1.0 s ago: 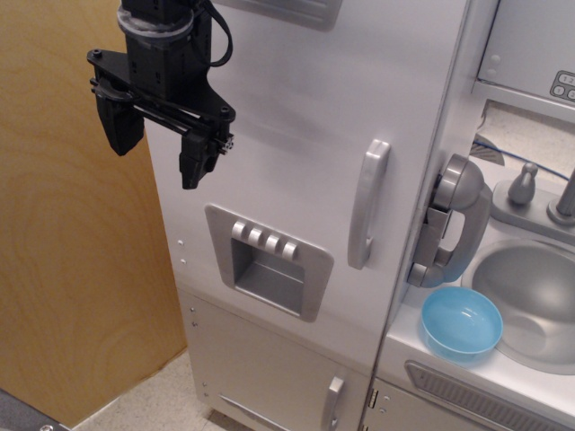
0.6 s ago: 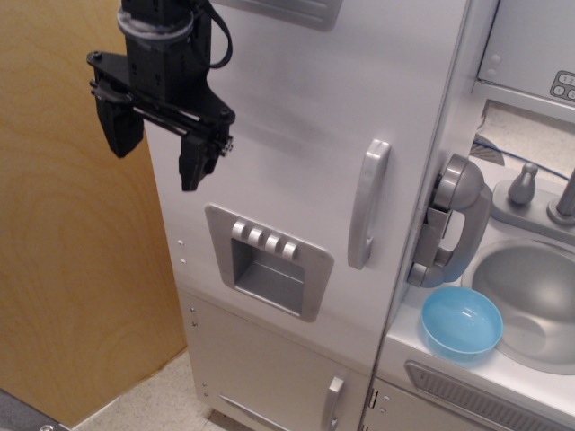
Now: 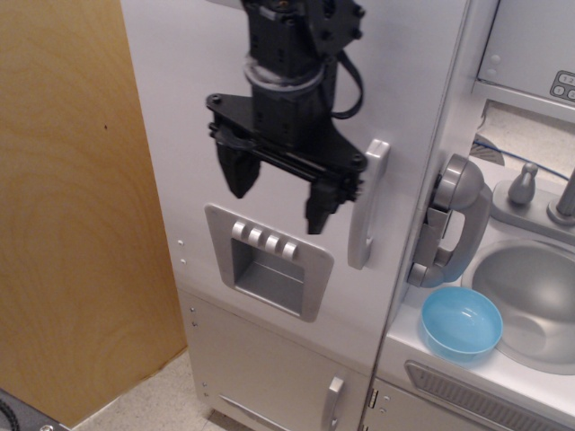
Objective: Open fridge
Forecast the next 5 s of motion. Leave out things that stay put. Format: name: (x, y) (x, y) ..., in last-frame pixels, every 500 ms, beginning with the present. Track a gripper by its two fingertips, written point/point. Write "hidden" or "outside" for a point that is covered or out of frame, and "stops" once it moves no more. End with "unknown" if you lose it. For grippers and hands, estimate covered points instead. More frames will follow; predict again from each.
white fridge door with dispenser: (287, 157) (287, 157) (287, 157) (285, 160) (280, 165) (277, 169) (277, 169) (277, 169) (277, 169) (267, 172) (216, 191)
black gripper: (239, 197)/(314, 233) (316, 206)/(394, 239) (326, 203)/(400, 233) (326, 213)/(389, 239) (317, 227)/(365, 246) (309, 246)/(349, 271) (308, 289)/(367, 363) (430, 307)/(489, 376) (471, 295)/(530, 357) (407, 265)/(464, 321) (319, 275)/(383, 326)

